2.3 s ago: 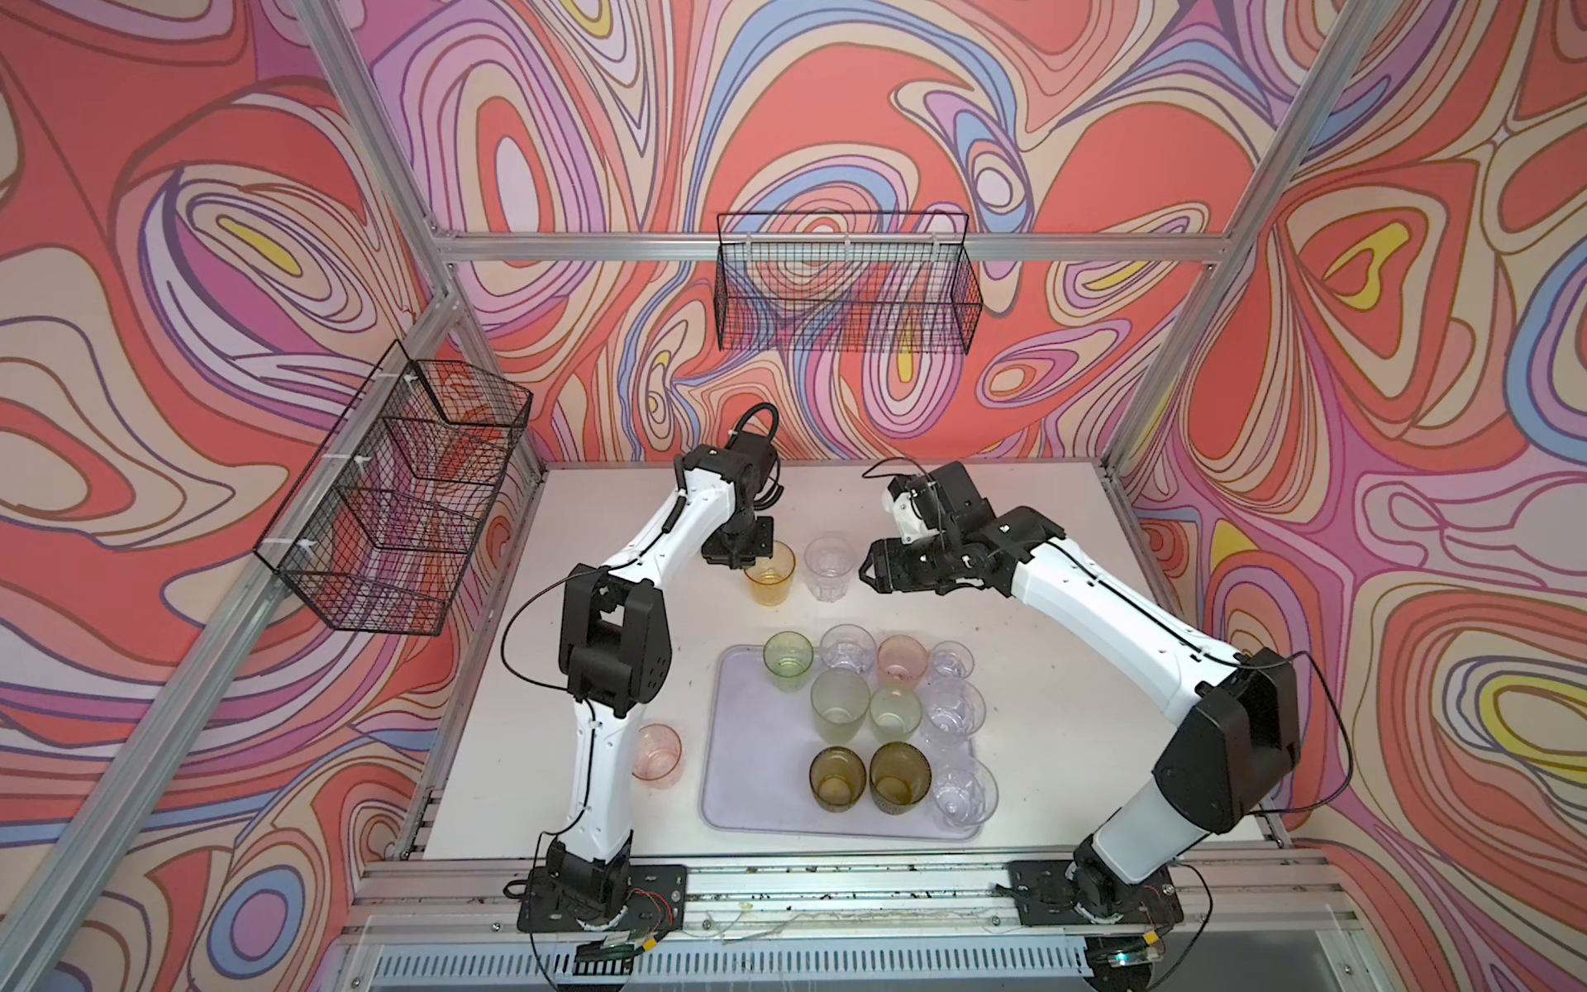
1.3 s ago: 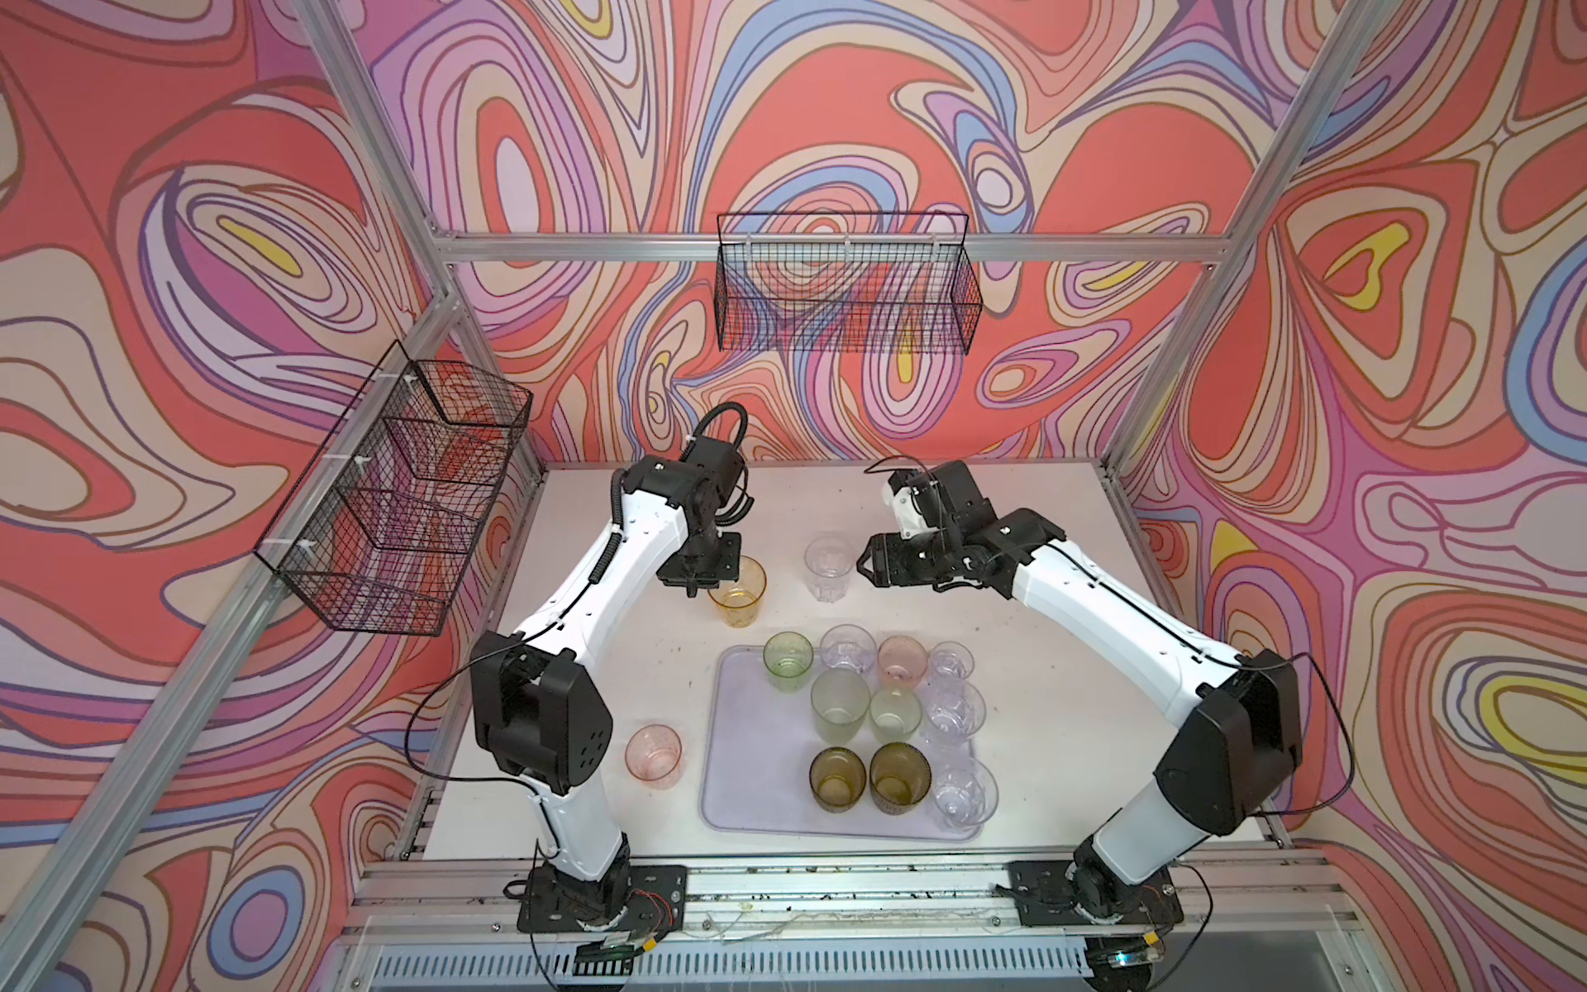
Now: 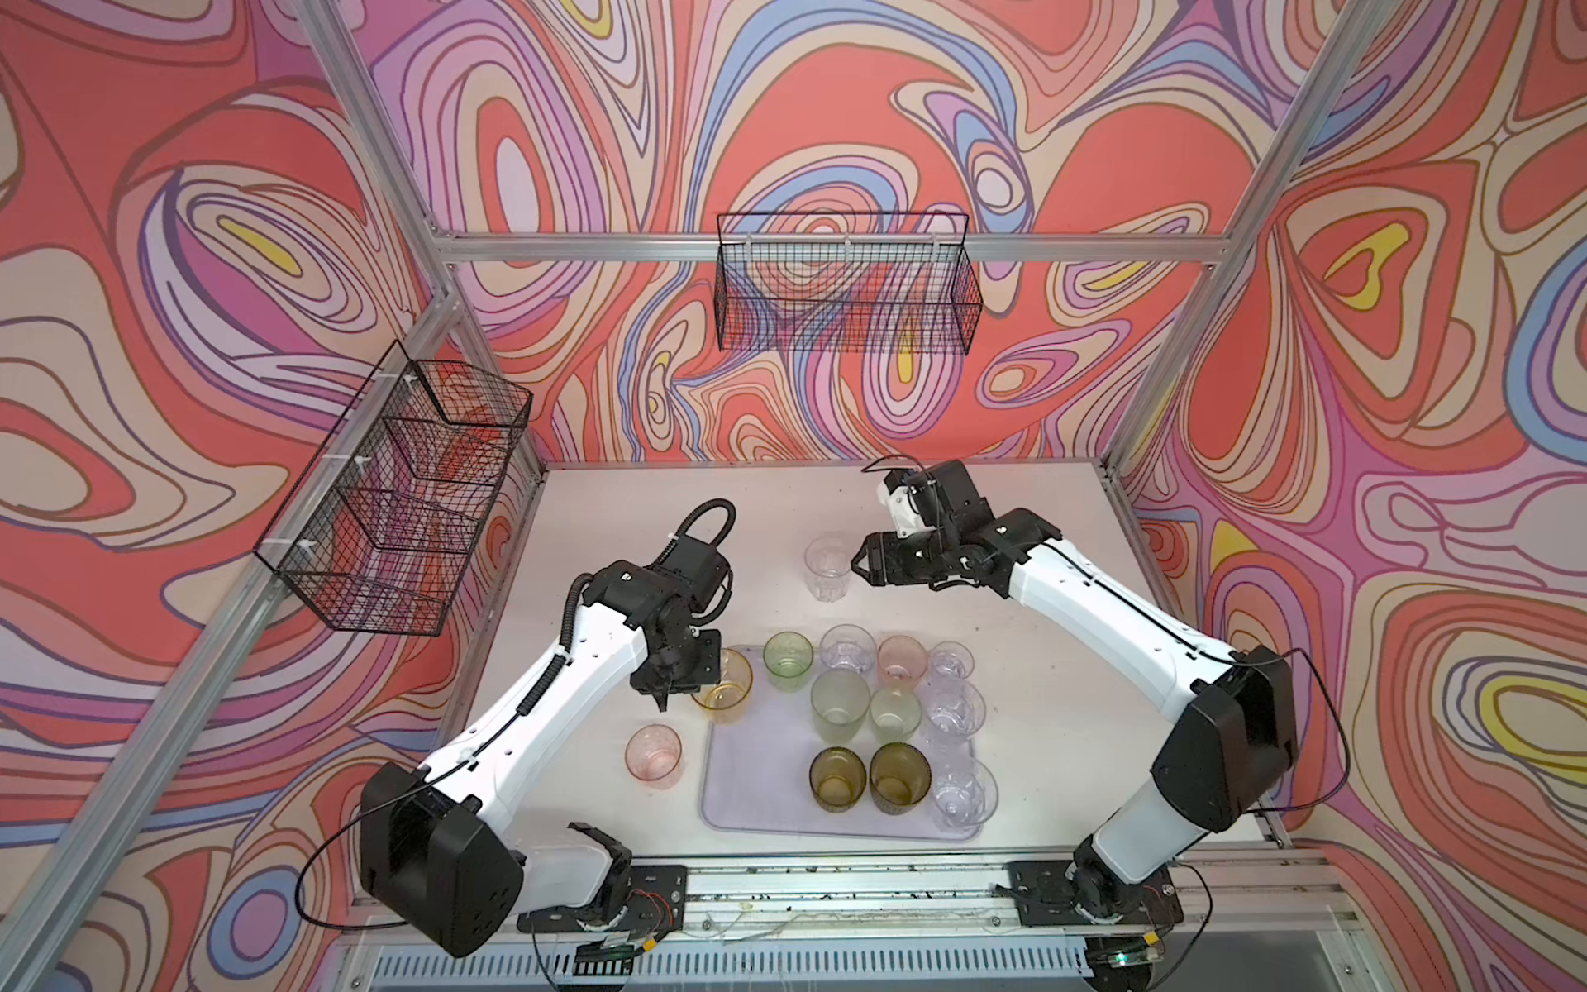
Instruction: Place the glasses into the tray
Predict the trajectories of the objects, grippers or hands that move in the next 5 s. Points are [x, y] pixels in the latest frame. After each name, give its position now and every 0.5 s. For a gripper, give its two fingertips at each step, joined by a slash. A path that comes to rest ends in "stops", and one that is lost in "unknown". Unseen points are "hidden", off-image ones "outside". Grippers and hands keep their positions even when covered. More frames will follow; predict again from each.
yellow glass: [722, 684] [737, 705] [756, 708] [769, 710] stops
robot's left gripper: [690, 683]/[694, 683] [703, 704]/[706, 704] [726, 708]/[729, 708] [737, 710]/[740, 710] [746, 711]/[749, 711] [749, 712]/[752, 712] [748, 713]/[758, 713] [753, 686]/[774, 687] [776, 628]/[797, 631] [777, 573]/[800, 577] [790, 552]/[816, 555]

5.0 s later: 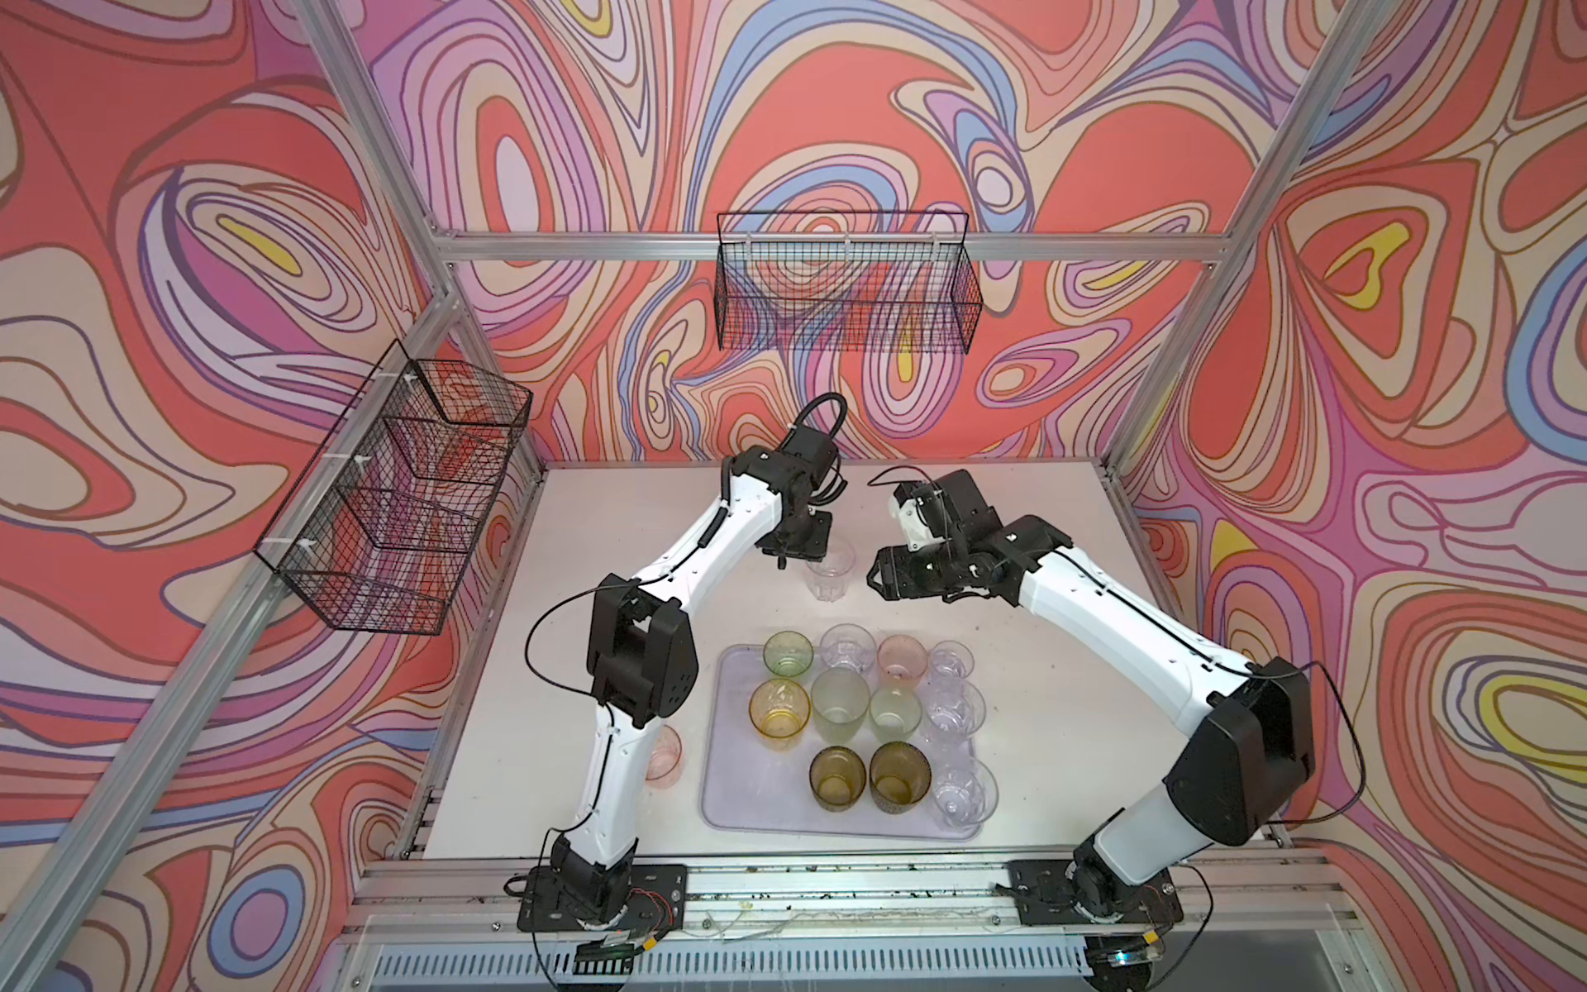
clear glass: [828, 565] [828, 565] [828, 565] [828, 565] [823, 565] [806, 546] [781, 569] [756, 593] [733, 626] [713, 668] [699, 719]
robot's left gripper: [790, 552]/[816, 555] [791, 554]/[814, 557] [797, 557]/[812, 558] [804, 557]/[807, 557] [800, 556]/[802, 556] [781, 533]/[784, 533] [754, 550]/[757, 550] [725, 580]/[729, 580] [702, 615]/[706, 615] [678, 655]/[681, 655] [669, 706]/[673, 705]

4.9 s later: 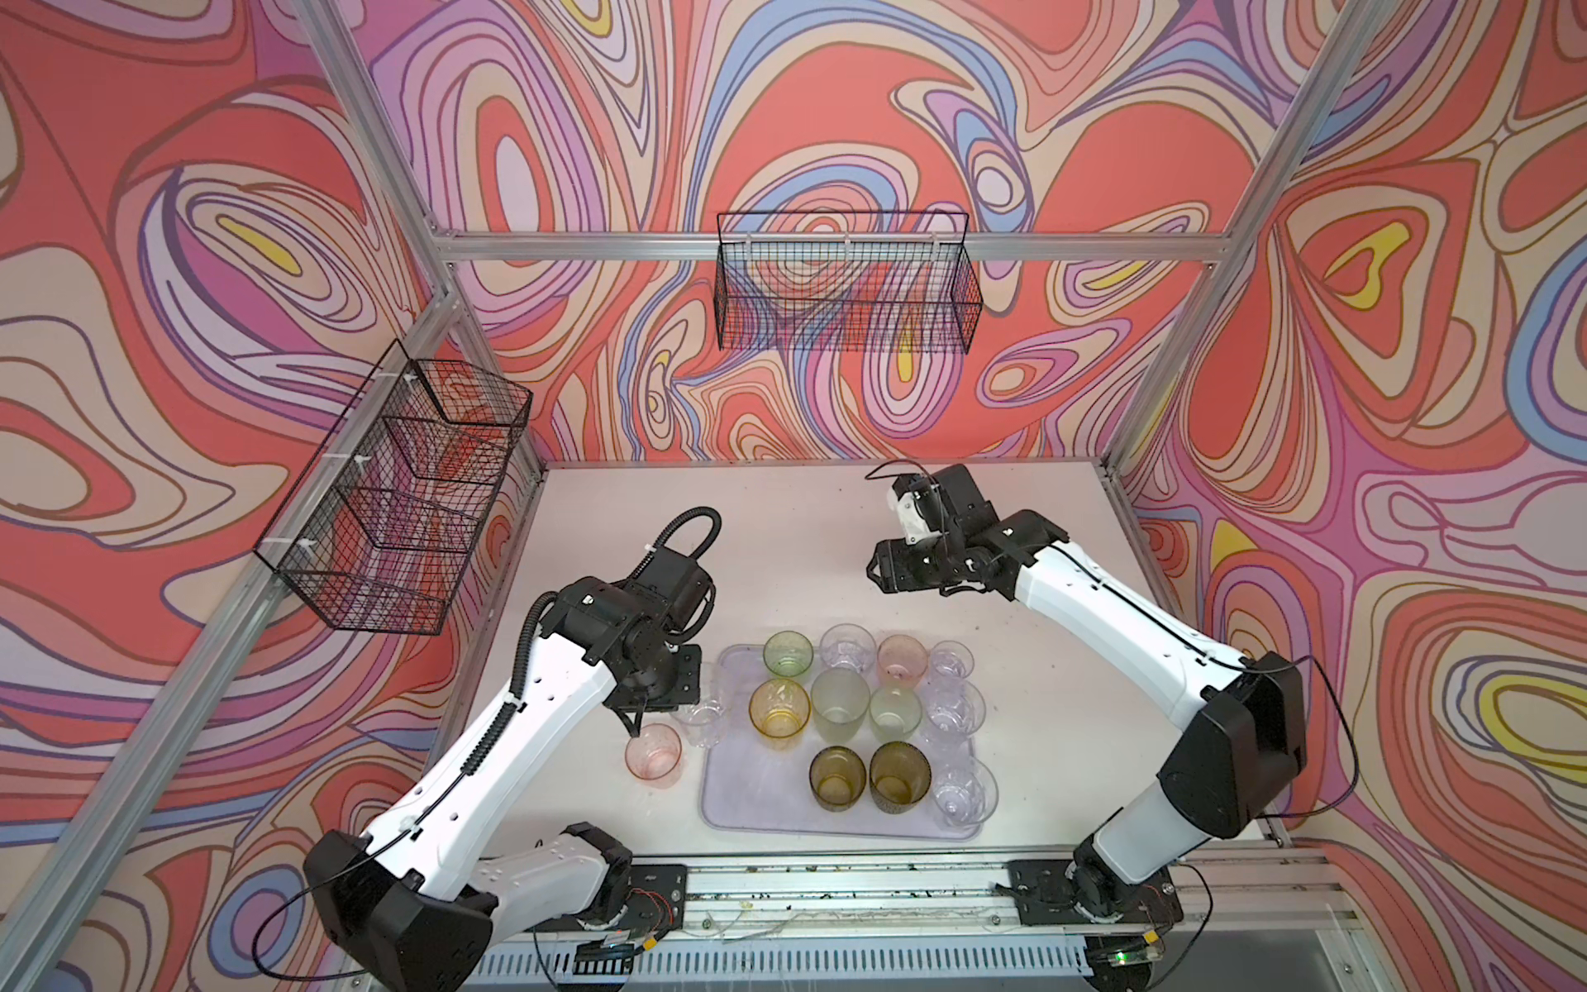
clear glass: [697, 712] [707, 749] [728, 761] [750, 769] [766, 777] stops
robot's left gripper: [669, 697]/[672, 697] [675, 739]/[678, 739] [695, 754]/[698, 754] [720, 767]/[723, 767] [735, 772]/[739, 772] [743, 774]/[746, 774] [744, 775]/[748, 775] [733, 774]/[754, 775] [715, 749]/[741, 748] [675, 738]/[702, 732] [633, 757]/[660, 745]

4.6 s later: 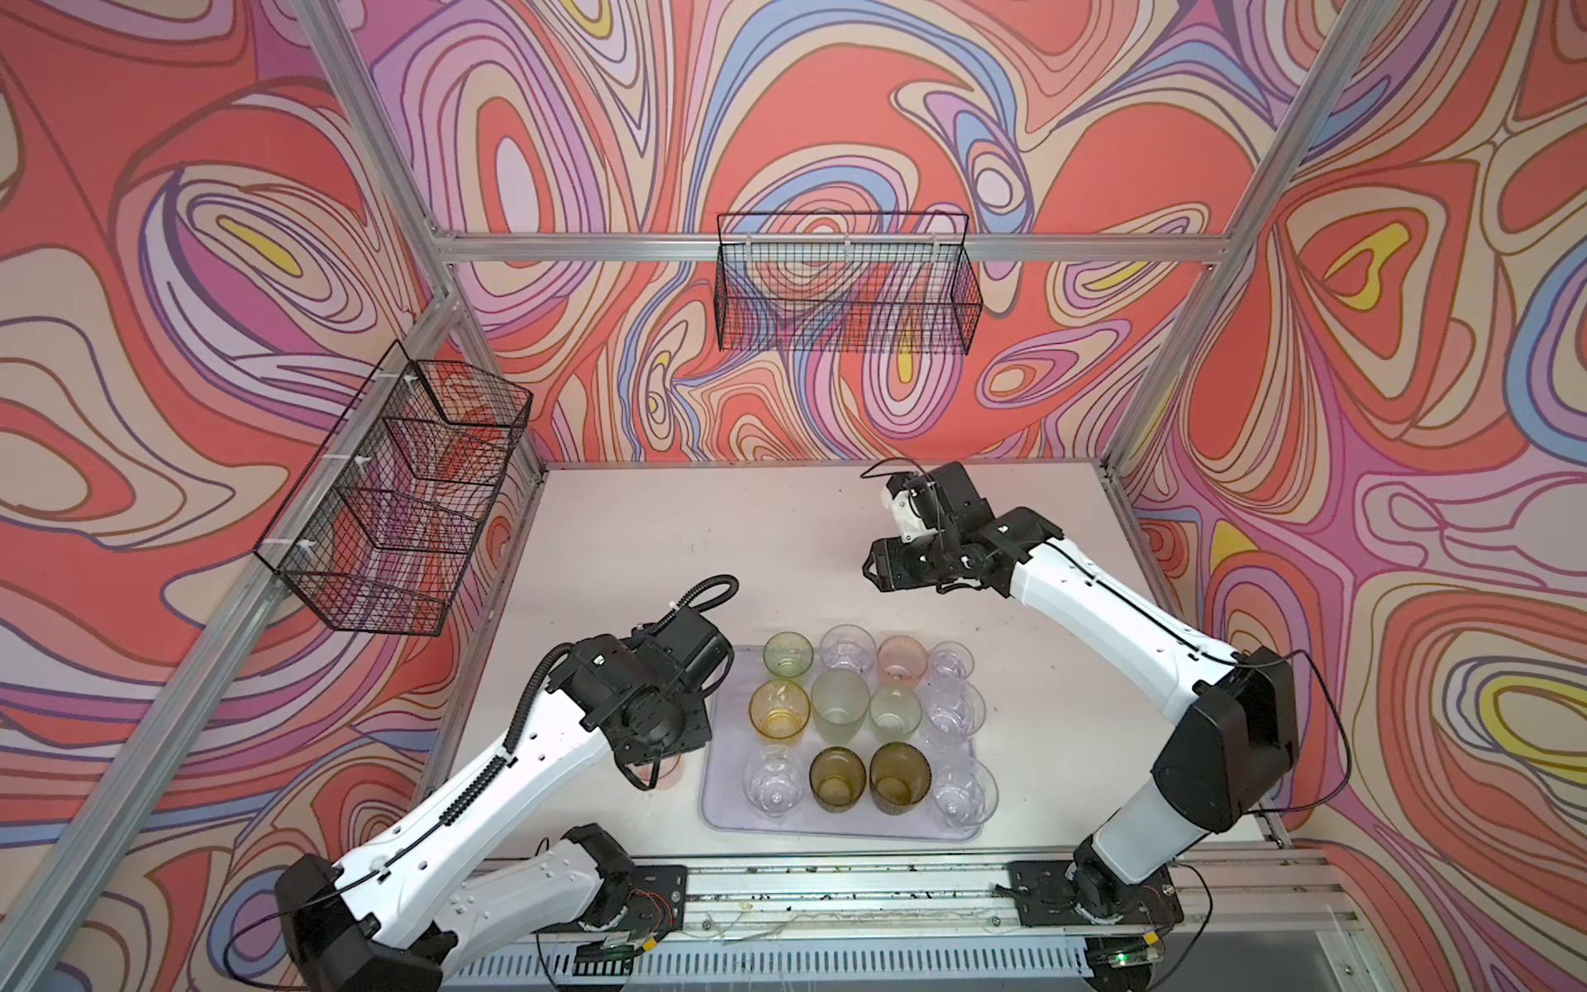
pink glass: [655, 754] [655, 754] [655, 754] [655, 754] [655, 754] [658, 750] [663, 744] [672, 734] [691, 729] [714, 730] [719, 737]
robot's left gripper: [662, 740]/[690, 732] [627, 766]/[654, 753] [623, 783]/[651, 768] [626, 781]/[652, 765] [632, 782]/[653, 769] [640, 781]/[650, 775] [642, 770]/[644, 769] [644, 749]/[646, 748] [669, 741]/[671, 741] [691, 741]/[693, 741] [695, 747]/[697, 746]

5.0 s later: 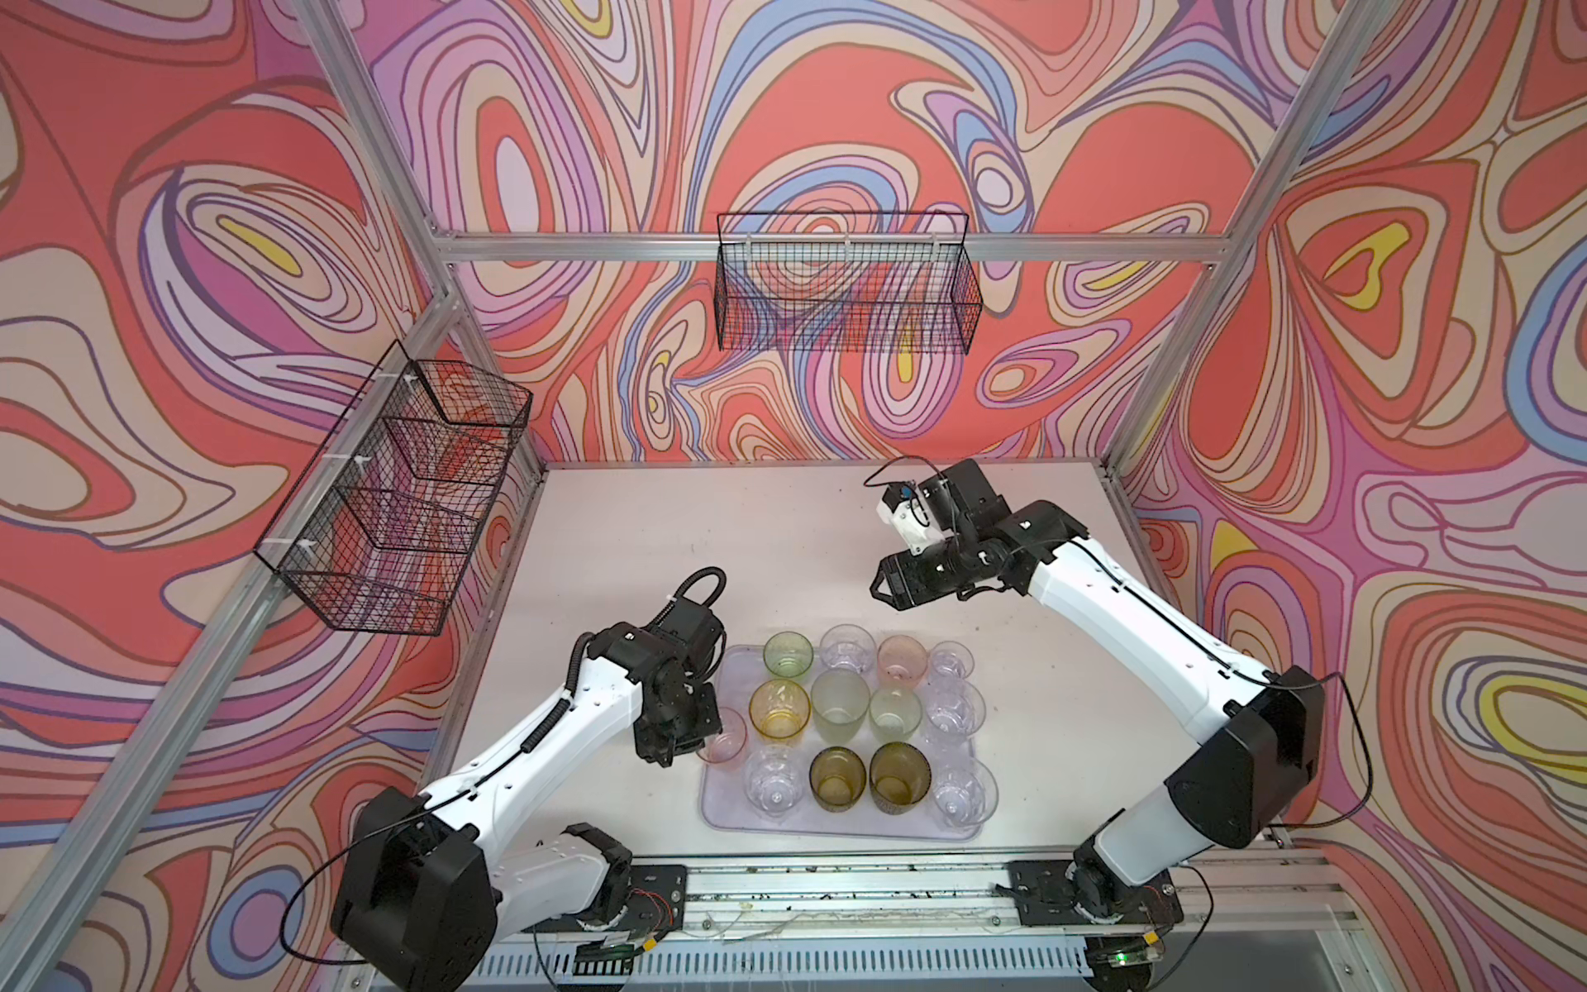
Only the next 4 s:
robot's left gripper: [695, 747]/[697, 746] [698, 750]/[701, 750] [695, 751]/[703, 749] [683, 735]/[711, 728] [642, 645]/[700, 638] [600, 591]/[665, 586] [607, 613]/[666, 610] stops
robot's right gripper: [873, 592]/[903, 582] [873, 592]/[903, 582] [873, 592]/[903, 582] [882, 580]/[917, 569] [929, 548]/[978, 540] [989, 521]/[1051, 522] [996, 560]/[1055, 561] [1002, 579]/[1057, 583] [1001, 571]/[1055, 575]

